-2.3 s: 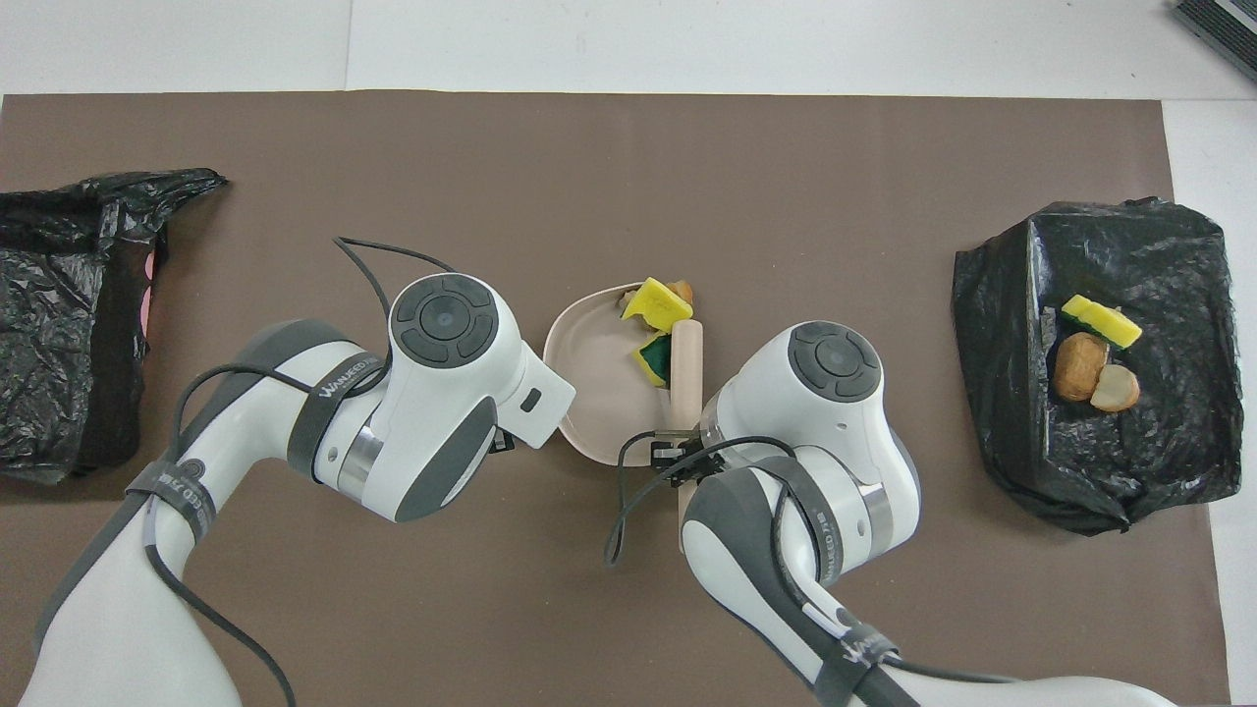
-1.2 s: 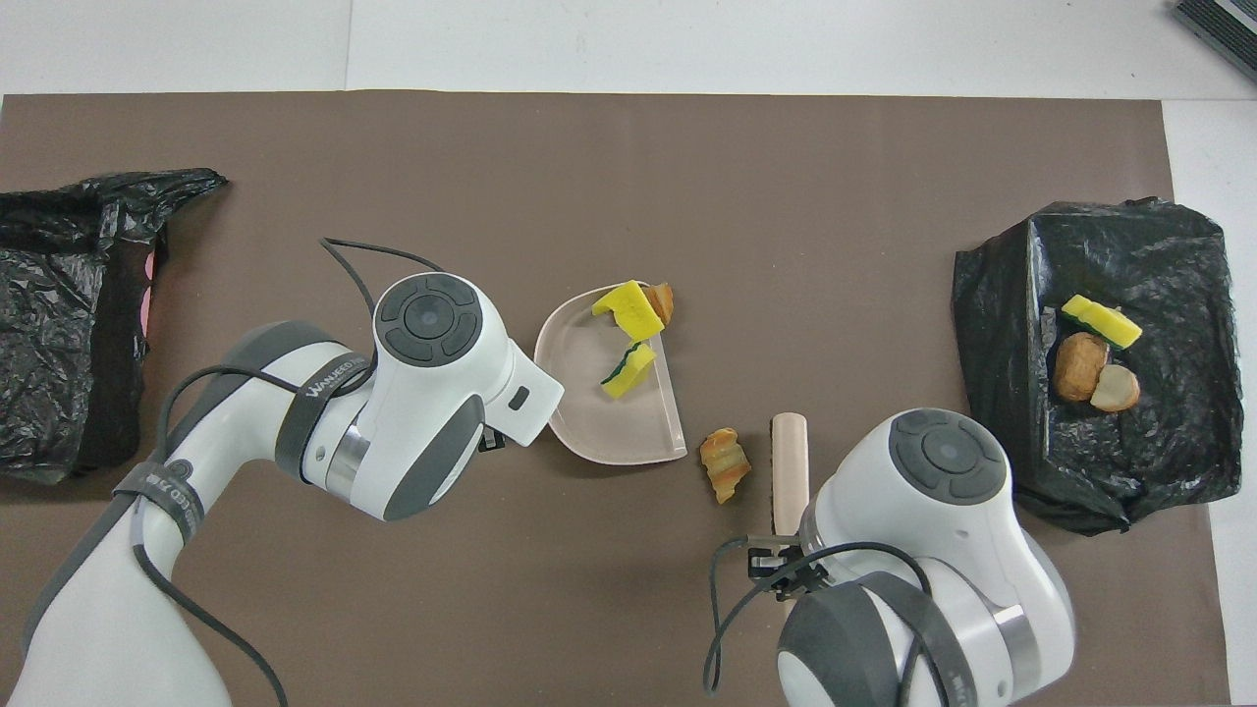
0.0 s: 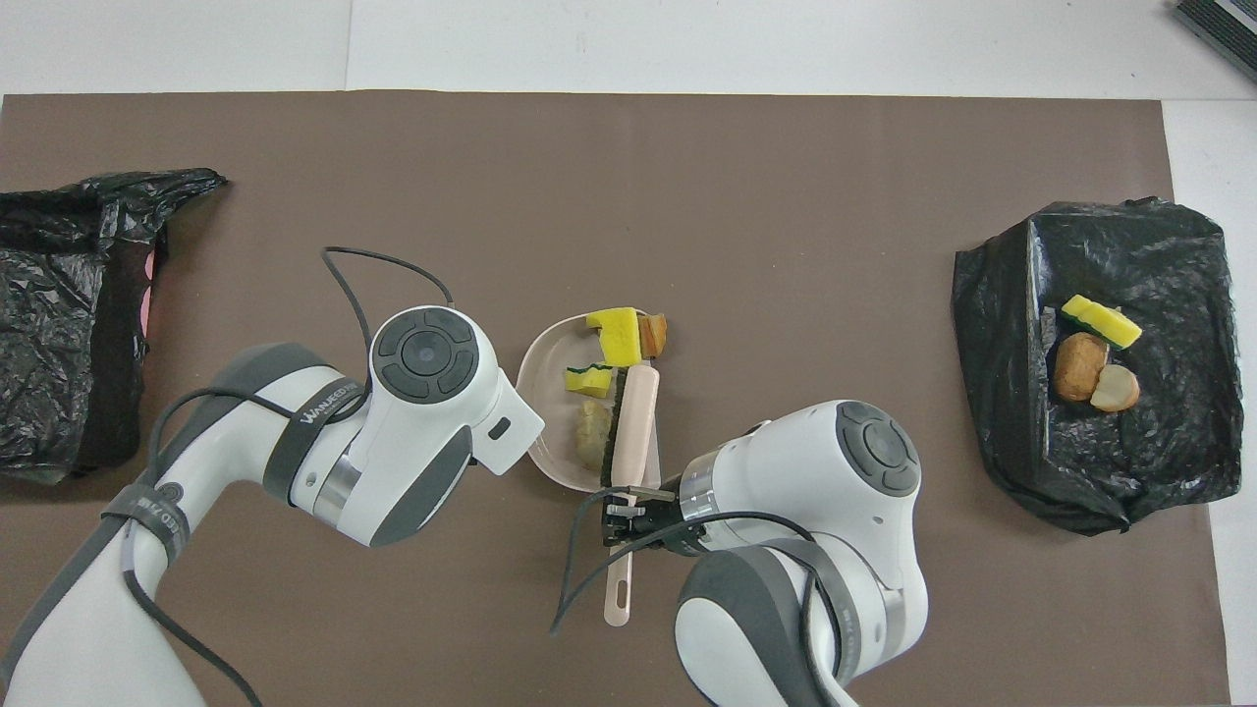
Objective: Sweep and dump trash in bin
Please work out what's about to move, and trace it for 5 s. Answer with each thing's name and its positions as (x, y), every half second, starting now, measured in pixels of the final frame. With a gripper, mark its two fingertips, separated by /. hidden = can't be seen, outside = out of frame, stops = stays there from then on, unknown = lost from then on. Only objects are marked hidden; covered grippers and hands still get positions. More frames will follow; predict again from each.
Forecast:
beige dustpan: (562, 405) (561, 404) (557, 401) (550, 396) (519, 373) (405, 320) (230, 297) (86, 301) (3, 313) hidden hidden
beige hand brush: (628, 491) (687, 468) (773, 469) (771, 523) (723, 572) (683, 594) (659, 617) stops
large yellow sponge piece: (615, 334) (613, 331) (607, 327) (602, 321) (574, 297) (451, 240) (264, 210) (100, 213) (0, 222) hidden hidden
small yellow-green sponge piece: (589, 379) (590, 377) (585, 373) (579, 366) (549, 343) (433, 292) (261, 273) (108, 277) (12, 283) hidden hidden
bread slice with brown crust: (650, 334) (648, 333) (644, 328) (639, 320) (611, 299) (496, 244) (319, 210) (152, 202) (39, 202) hidden hidden
golden bread chunk: (591, 430) (579, 428) (575, 426) (568, 421) (534, 400) (412, 354) (245, 342) (101, 354) (8, 363) hidden hidden
robot's left gripper: (469, 422)/(468, 396) (468, 423)/(467, 398) (464, 422)/(461, 397) (463, 421)/(460, 396) (430, 387)/(428, 361) (290, 333)/(291, 305) (116, 340)/(114, 311) outside outside outside outside
robot's right gripper: (628, 541)/(609, 537) (694, 519)/(672, 518) (826, 494)/(804, 500) (800, 590)/(778, 595) (756, 623)/(734, 626) (684, 649)/(662, 649) (673, 678)/(651, 679) (668, 666)/(648, 667) (681, 654)/(623, 656) (737, 540)/(660, 536) (791, 431)/(710, 424)

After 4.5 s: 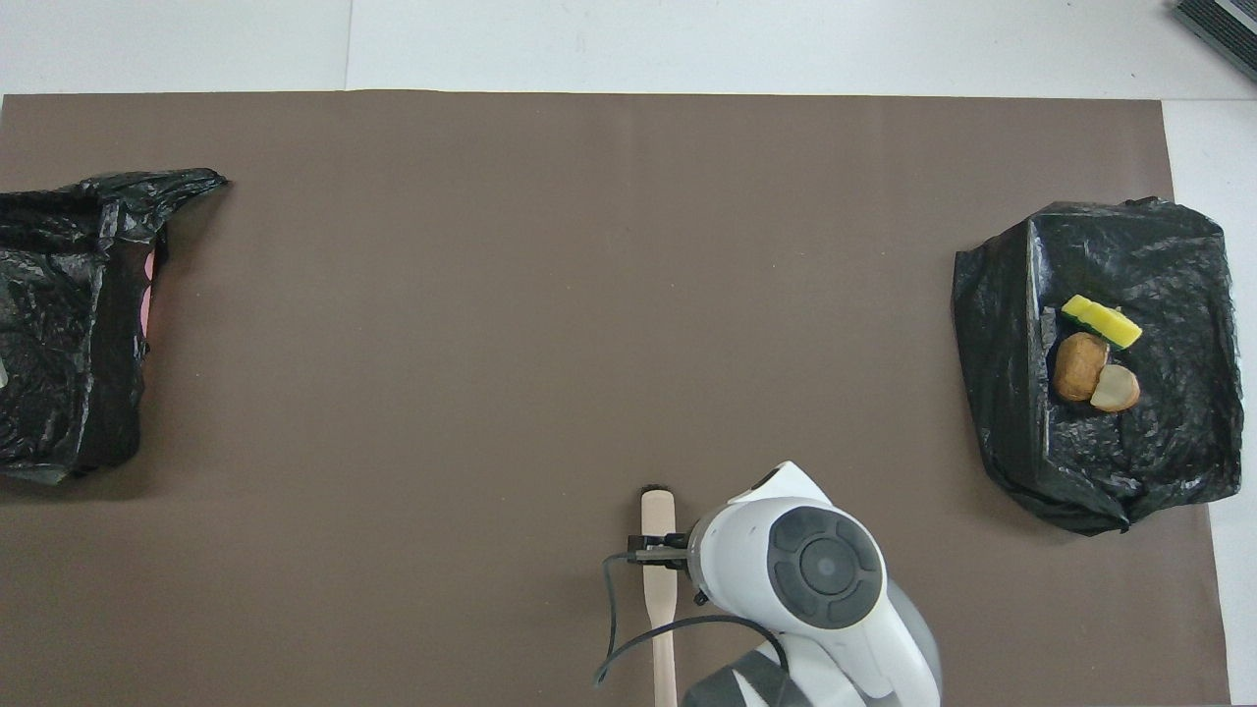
beige dustpan: hidden hidden hidden hidden (41, 237) (249, 210) (453, 207) (572, 251) (632, 270) (654, 282) (656, 281)
robot's left gripper: outside outside outside outside outside (134, 263)/(119, 237) (383, 289)/(359, 273) (548, 331)/(521, 324) (626, 341)/(599, 338) (665, 350)/(639, 350) (671, 345)/(630, 345)
robot's right gripper: (728, 555)/(651, 551) (788, 435)/(708, 428) (877, 398)/(780, 382) (982, 398)/(873, 379) (1208, 390)/(1089, 373) outside/(1148, 376) outside/(1144, 379) stops

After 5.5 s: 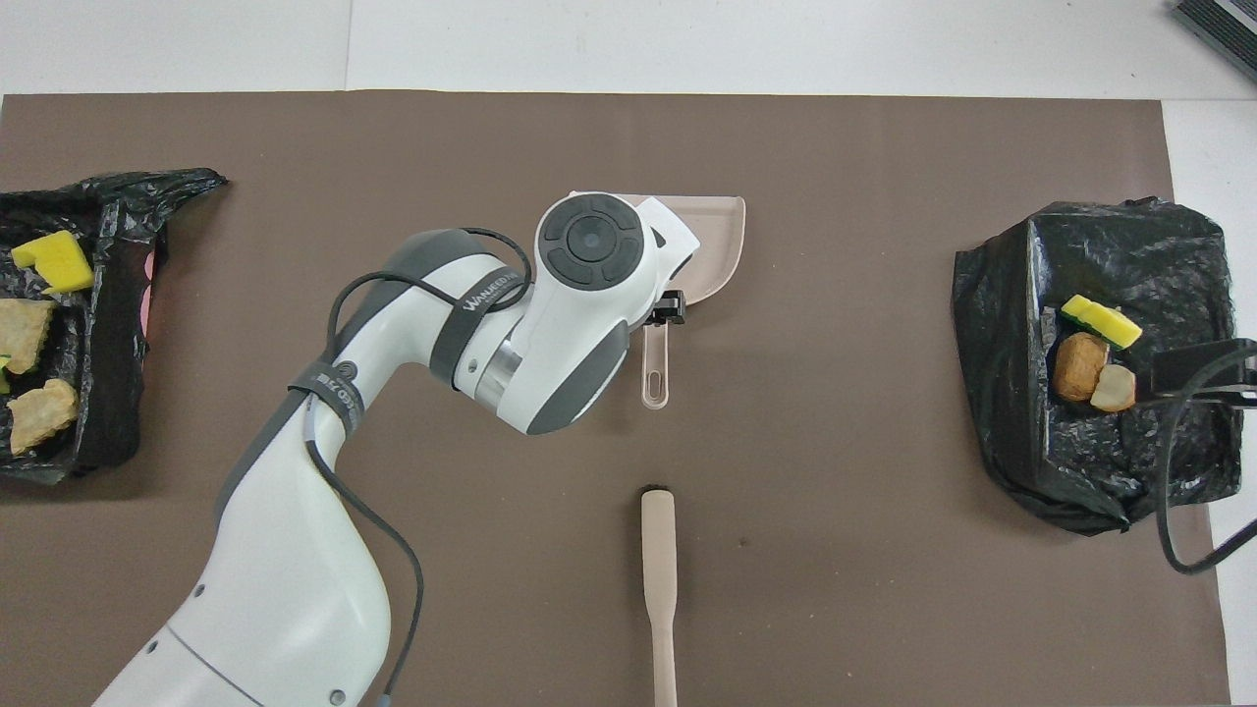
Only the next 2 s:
robot's left gripper: (653, 316)/(580, 316) (493, 290)/(408, 283) (318, 325)/(210, 308) (192, 358)/(70, 344) (169, 352)/(45, 340)

